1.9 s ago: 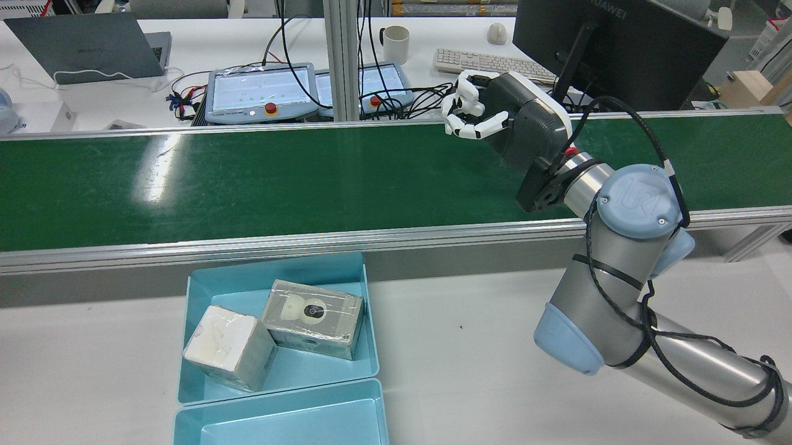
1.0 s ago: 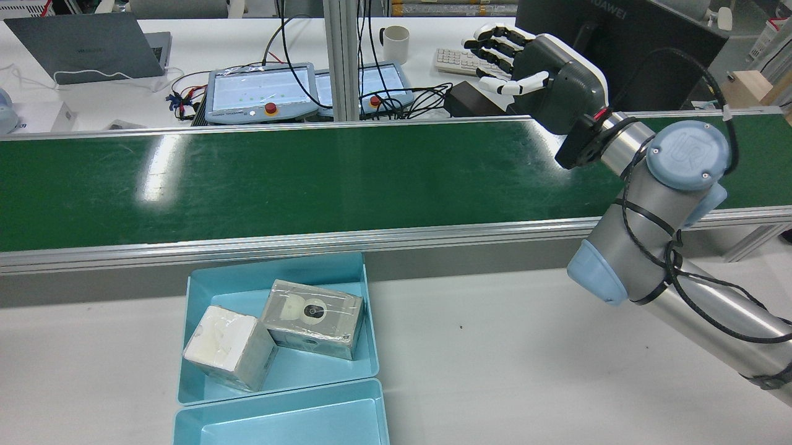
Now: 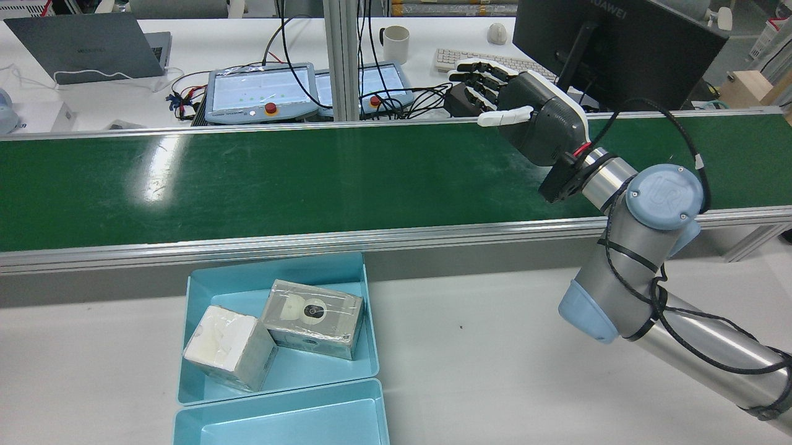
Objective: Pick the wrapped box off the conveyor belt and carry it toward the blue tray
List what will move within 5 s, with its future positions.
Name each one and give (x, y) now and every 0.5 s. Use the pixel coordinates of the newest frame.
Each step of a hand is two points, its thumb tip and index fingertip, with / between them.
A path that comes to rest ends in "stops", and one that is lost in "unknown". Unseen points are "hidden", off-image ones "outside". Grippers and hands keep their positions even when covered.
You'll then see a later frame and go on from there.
plastic-wrapped white box: hidden hidden hidden hidden hidden hidden (2, 155) (6, 153) (18, 149) (33, 147) (51, 146)
five-fingered robot hand: (479, 121)/(455, 68) (473, 125)/(454, 66) (469, 125)/(453, 70) (467, 129)/(451, 73) (464, 128)/(449, 74) (464, 126)/(449, 72) (466, 123)/(451, 69) (466, 121)/(451, 67) (462, 126)/(447, 67) (461, 131)/(452, 76) (461, 134)/(451, 81)

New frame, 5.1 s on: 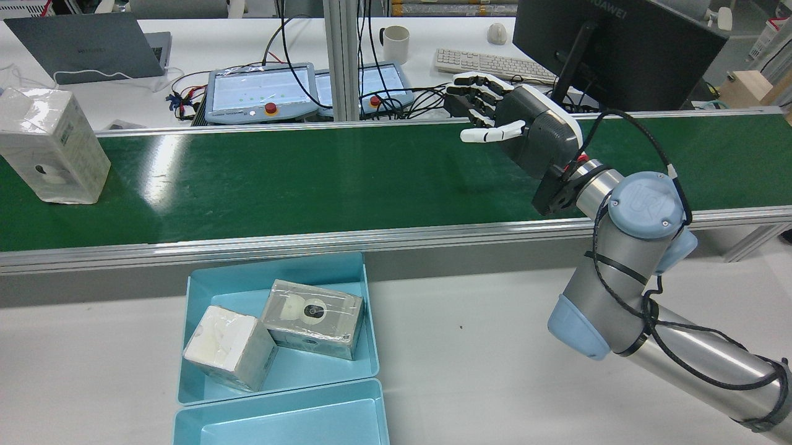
plastic-wrapped white box: (53, 146) (72, 144) (91, 143) (111, 142) (131, 141) (152, 140) (172, 140) (193, 138) (214, 138) (235, 137) (255, 136)

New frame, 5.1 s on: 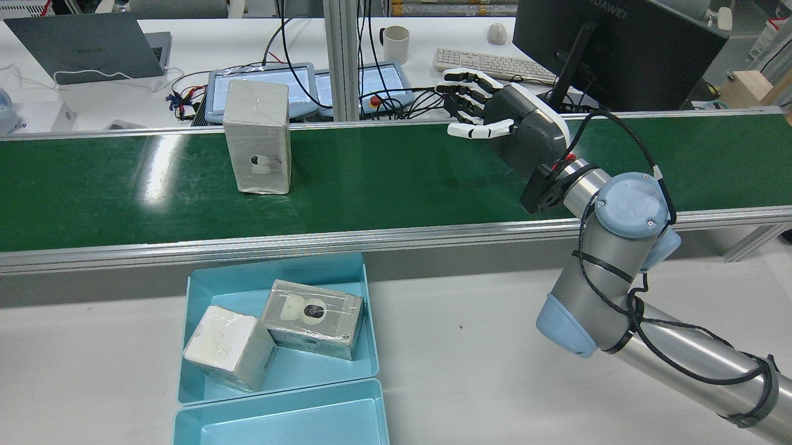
plastic-wrapped white box: (257, 136) (278, 135) (300, 135) (322, 134) (341, 133) (360, 132) (379, 132) (397, 131) (415, 130) (433, 130) (433, 131)
five-fingered robot hand: (448, 129)/(442, 77) (459, 115)/(445, 96) (471, 112)/(464, 104) (467, 120)/(468, 109) (458, 127)/(457, 99) (449, 133)/(444, 84) (444, 136)/(438, 82) (441, 138)/(436, 85) (437, 140)/(433, 88) (429, 141)/(429, 93) (424, 150)/(428, 98)

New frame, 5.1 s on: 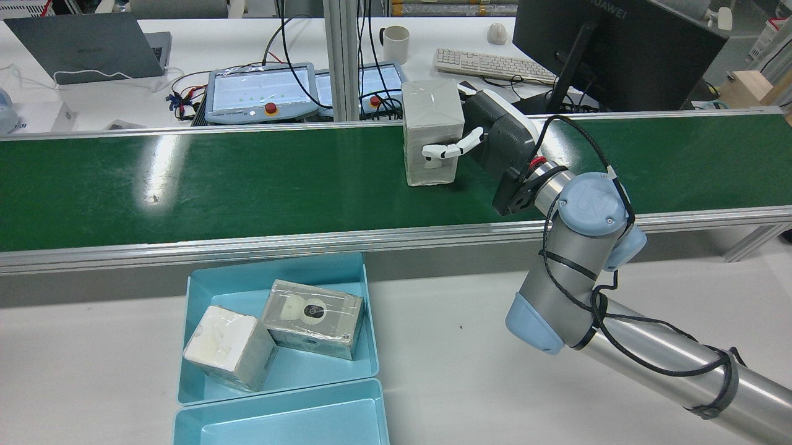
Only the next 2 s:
plastic-wrapped white box: (433, 131) (434, 122) (373, 200) (345, 267) (317, 274)
five-fingered robot hand: (423, 151)/(428, 99) (428, 145)/(428, 84) (366, 217)/(366, 139) (338, 287)/(339, 206) (321, 314)/(300, 231)

